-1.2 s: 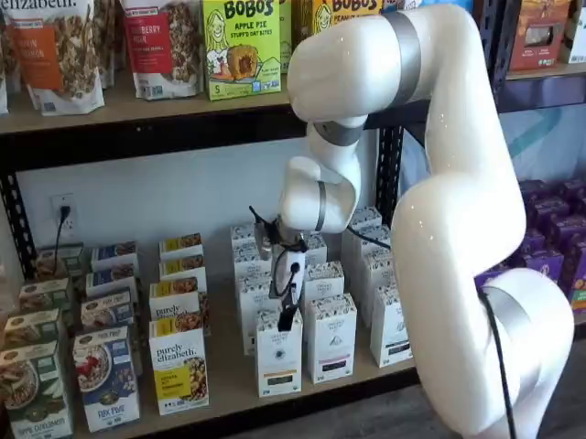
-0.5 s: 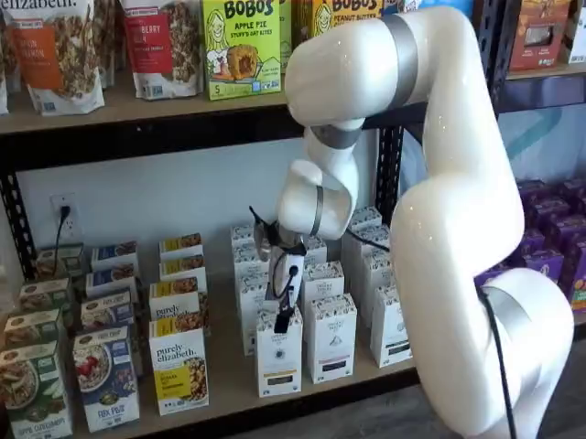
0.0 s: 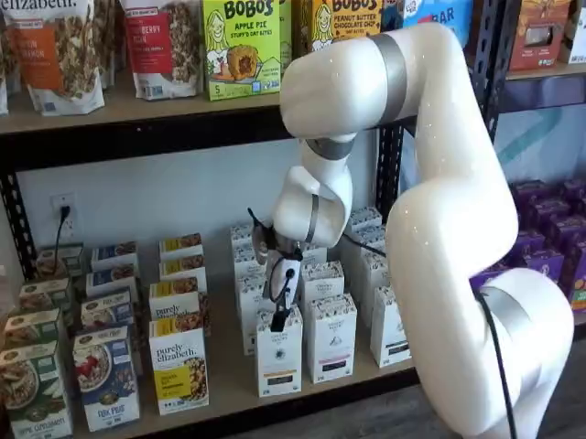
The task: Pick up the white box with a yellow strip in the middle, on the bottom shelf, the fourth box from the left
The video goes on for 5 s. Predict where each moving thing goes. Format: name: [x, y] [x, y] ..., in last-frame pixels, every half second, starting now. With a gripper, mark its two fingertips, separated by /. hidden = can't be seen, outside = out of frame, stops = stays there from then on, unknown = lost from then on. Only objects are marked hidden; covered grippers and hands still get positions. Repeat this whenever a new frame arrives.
gripper: [277, 328]/[269, 298] [279, 330]/[271, 300] [278, 333]/[271, 303] [278, 332]/[270, 303] [279, 334]/[271, 306] [280, 338]/[272, 311] [280, 341]/[272, 315] [280, 344]/[272, 317] stops

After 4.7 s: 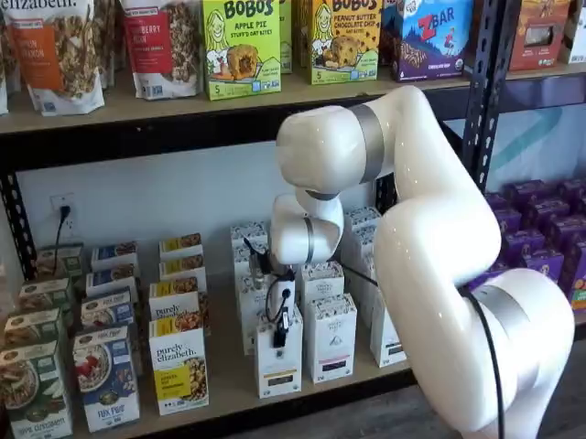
white box with yellow stripe: [279, 352] [279, 353] [279, 353] [281, 354] [283, 357] [286, 357] [288, 353] [291, 346] [294, 340] [302, 336] [313, 330]
gripper: [279, 341]/[273, 321] [278, 341]/[273, 323] [277, 339]/[273, 324] [280, 339]/[276, 325] [283, 343]/[278, 328] [286, 342]/[282, 327] [290, 339]/[285, 323] [293, 330]/[287, 314] [294, 324]/[289, 307] [304, 319]/[298, 302] [315, 315]/[308, 297]

